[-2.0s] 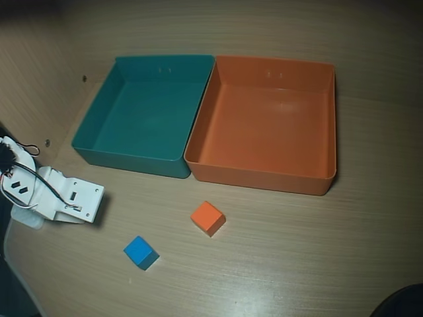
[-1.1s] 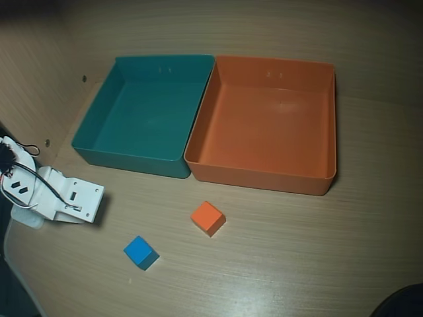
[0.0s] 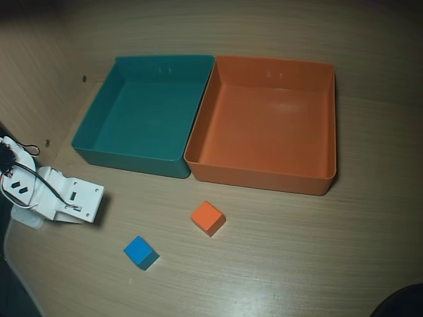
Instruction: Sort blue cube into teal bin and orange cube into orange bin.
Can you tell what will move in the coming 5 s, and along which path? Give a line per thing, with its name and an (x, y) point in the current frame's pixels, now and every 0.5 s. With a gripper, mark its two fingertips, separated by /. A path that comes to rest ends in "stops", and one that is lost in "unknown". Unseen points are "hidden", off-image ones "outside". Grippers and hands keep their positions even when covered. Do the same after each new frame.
gripper: (83, 223)/(83, 223) (83, 223)/(83, 223) (83, 223)/(83, 222) (67, 217)/(77, 201) (93, 231)/(119, 202) (130, 253)/(158, 228) (140, 269)/(168, 245) (137, 271)/(166, 247) (125, 278)/(151, 252) (116, 266)/(141, 240) (119, 265)/(148, 243)

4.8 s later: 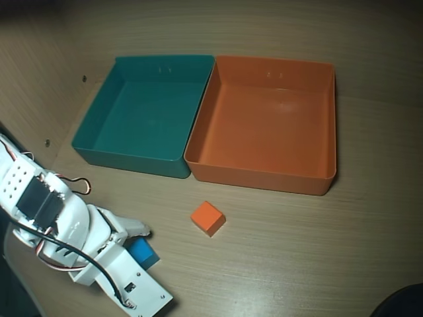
blue cube: (141, 253) (141, 253) (141, 256) (149, 253) (167, 162) (163, 93) (164, 106) (167, 114) (170, 117) hidden hidden
gripper: (117, 265)/(144, 242) (134, 267)/(162, 244) (134, 268)/(157, 249) (135, 268)/(148, 257) (170, 173)/(178, 153) (170, 93)/(168, 80) (172, 111)/(169, 101) (172, 115)/(168, 101) (175, 111)/(170, 90) (168, 161)/(168, 160) (189, 199)/(189, 198)

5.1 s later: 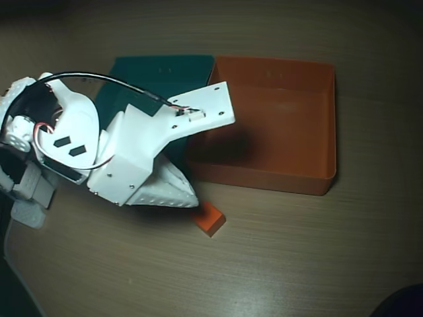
orange cube: (208, 219) (208, 219) (208, 219) (208, 219) (208, 217) (208, 216) (208, 217) (211, 224) (214, 227) (241, 184) (248, 148)
gripper: (198, 201)/(198, 200) (208, 216)/(208, 216) (212, 225)/(199, 202) (211, 238)/(191, 207) (212, 233)/(191, 204) (224, 228)/(206, 195) (222, 234)/(204, 201) (224, 235)/(216, 219) (224, 235)/(217, 222) (245, 202)/(247, 181) (253, 113)/(253, 95)

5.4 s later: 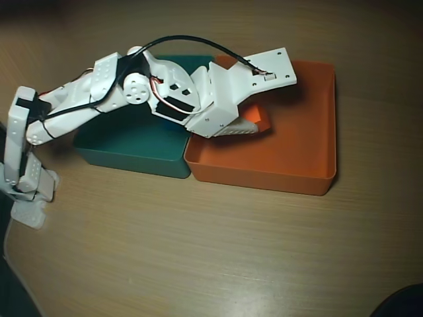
orange cube: (254, 119) (260, 120) (261, 124) (262, 128) (262, 132) stops
gripper: (262, 128)/(260, 113) (270, 128)/(268, 113) (269, 132)/(263, 95) (270, 132)/(266, 106) (273, 128)/(273, 127) (203, 163)/(203, 162) (101, 221)/(101, 221) (102, 221)/(102, 220) (87, 219)/(87, 219) stops

